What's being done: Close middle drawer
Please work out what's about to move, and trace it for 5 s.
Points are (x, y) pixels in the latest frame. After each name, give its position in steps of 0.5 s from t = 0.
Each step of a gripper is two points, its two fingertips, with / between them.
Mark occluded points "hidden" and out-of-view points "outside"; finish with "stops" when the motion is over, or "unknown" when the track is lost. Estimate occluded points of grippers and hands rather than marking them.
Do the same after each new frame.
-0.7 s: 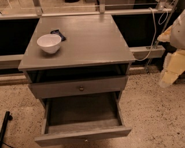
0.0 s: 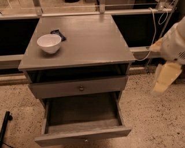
robot gripper: (150, 48)/(155, 94) (139, 74)/(143, 121) (133, 85)/(137, 130) (129, 90)/(131, 131) (121, 103)/(123, 134) (113, 117)/(114, 137) (109, 126)/(109, 140) (106, 134)/(106, 142) (103, 143)/(102, 145) (100, 143)/(100, 145) (98, 140)/(98, 141)

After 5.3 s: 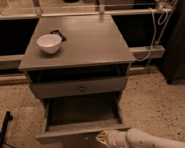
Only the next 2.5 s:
gray wooden drawer with knob: (83, 114) (82, 109) (82, 103) (81, 95) (81, 91) (81, 88)
robot gripper: (96, 136)/(96, 138) (94, 130)/(94, 131) (93, 122)/(93, 123) (96, 113)/(96, 114) (95, 107)/(95, 108) (94, 103)/(94, 105)

